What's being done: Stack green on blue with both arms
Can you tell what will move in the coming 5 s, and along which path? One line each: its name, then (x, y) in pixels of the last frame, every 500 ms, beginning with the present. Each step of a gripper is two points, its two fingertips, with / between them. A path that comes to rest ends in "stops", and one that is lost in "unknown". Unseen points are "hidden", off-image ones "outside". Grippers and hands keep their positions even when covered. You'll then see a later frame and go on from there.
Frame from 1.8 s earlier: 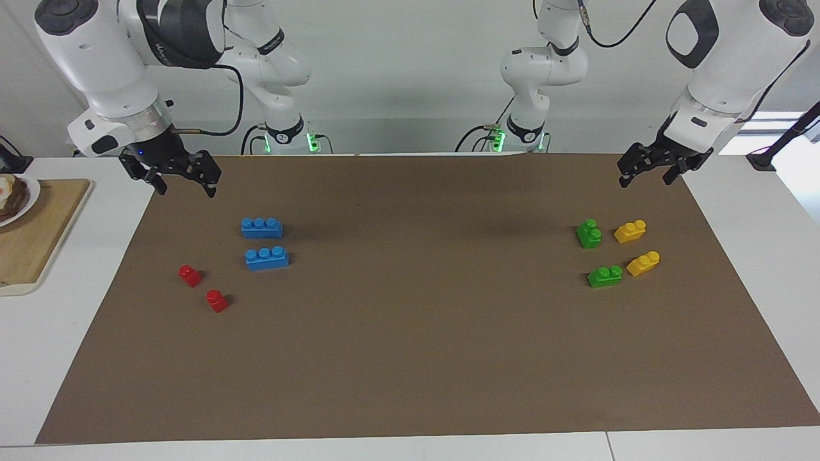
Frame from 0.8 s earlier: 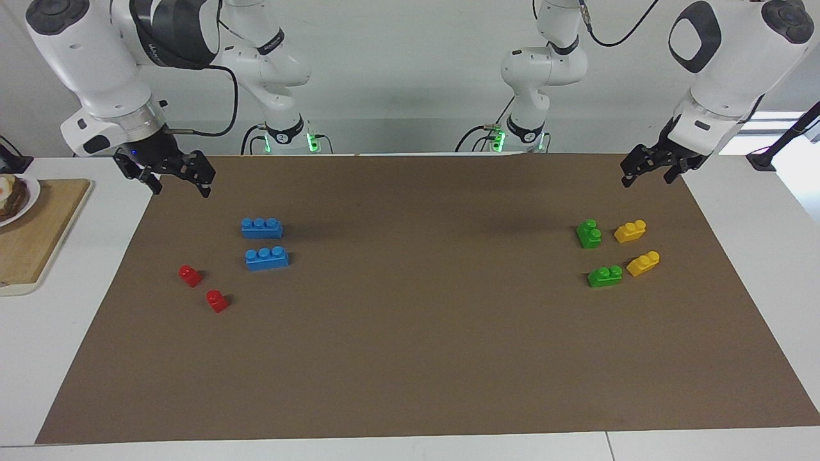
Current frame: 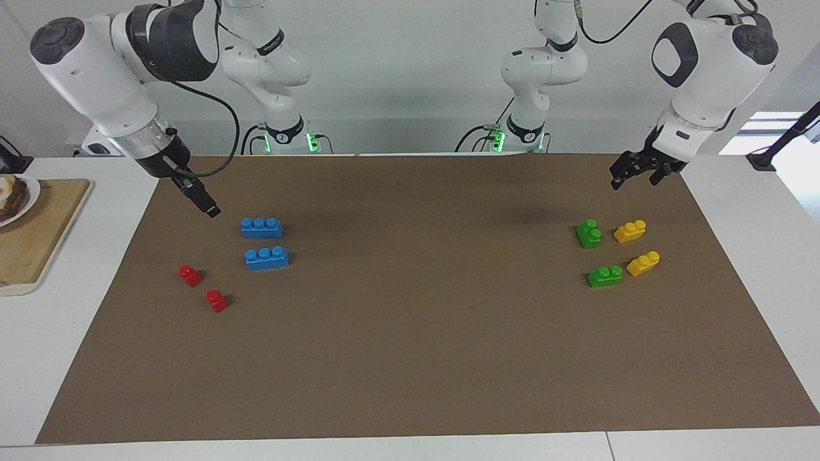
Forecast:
long blue brick: (266, 257) (266, 257) (266, 257) (266, 257) (266, 257) (266, 257) (266, 257) (266, 257) (266, 257) (265, 257) (292, 254)
robot's left gripper: (617, 186)/(653, 181) (609, 187)/(643, 182) (608, 190)/(641, 185) (600, 207)/(632, 202) (591, 227)/(622, 222) (578, 233)/(609, 229) (576, 233)/(606, 229) (575, 234)/(604, 231) (579, 237)/(596, 235) (583, 237)/(594, 235) (591, 231)/(602, 227)
robot's right gripper: (196, 189)/(215, 214) (210, 209)/(214, 240) (229, 229)/(228, 260) (239, 232)/(240, 263) (243, 237)/(244, 267) (253, 237)/(256, 266) (256, 244)/(260, 272) (254, 246)/(258, 274) (253, 249)/(256, 273) (255, 258)/(255, 268) (271, 258)/(270, 270)

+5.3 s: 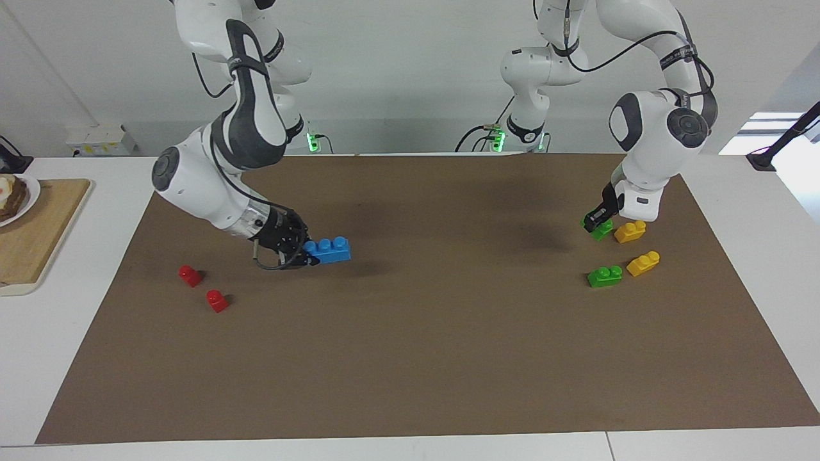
long blue brick: (328, 250) (383, 250) (414, 239) (414, 243) (409, 252) stops
green brick: (598, 227) (586, 227) (552, 229) (500, 227) (482, 223) (461, 234) (438, 242) (419, 243) stops
robot's left gripper: (590, 229)/(599, 223) (580, 234)/(586, 224) (551, 238)/(551, 226) (502, 235)/(498, 223) (487, 230)/(479, 219) (467, 246)/(460, 235) (437, 252)/(431, 242) (418, 250)/(413, 239) stops
robot's right gripper: (315, 251)/(315, 263) (371, 248)/(371, 260) (402, 239)/(403, 250) (402, 243)/(403, 254) (397, 252)/(398, 263) stops

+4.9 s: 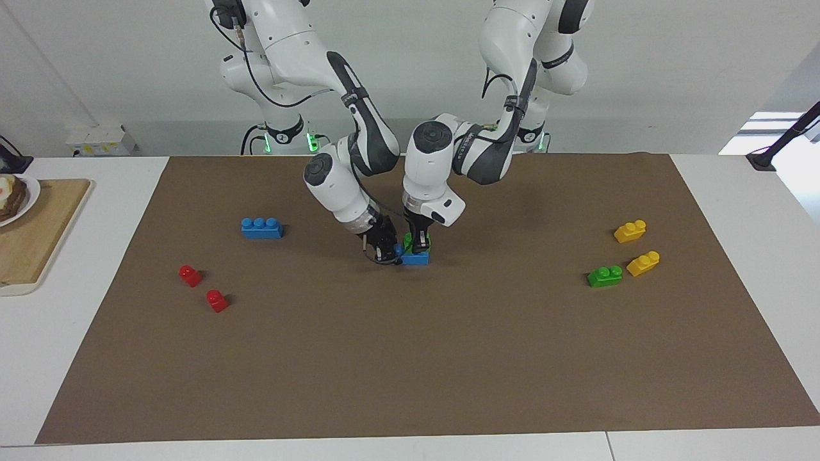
robot's left gripper: (416, 252)/(413, 241) (415, 254)/(413, 244) (415, 256)/(415, 243) (432, 267)/(428, 238) (491, 248)/(481, 216) (553, 225)/(554, 193) (592, 212)/(613, 187) (616, 205)/(647, 185) (625, 202)/(663, 189) (613, 196)/(655, 191) (609, 194)/(649, 189)
robot's right gripper: (400, 253)/(400, 263) (400, 253)/(400, 263) (400, 253)/(400, 263) (399, 251)/(398, 265) (393, 241)/(392, 270) (388, 230)/(386, 260) (342, 239)/(348, 266) (270, 240)/(297, 256) (212, 220)/(252, 225) (195, 198)/(239, 198) (187, 192)/(232, 193)

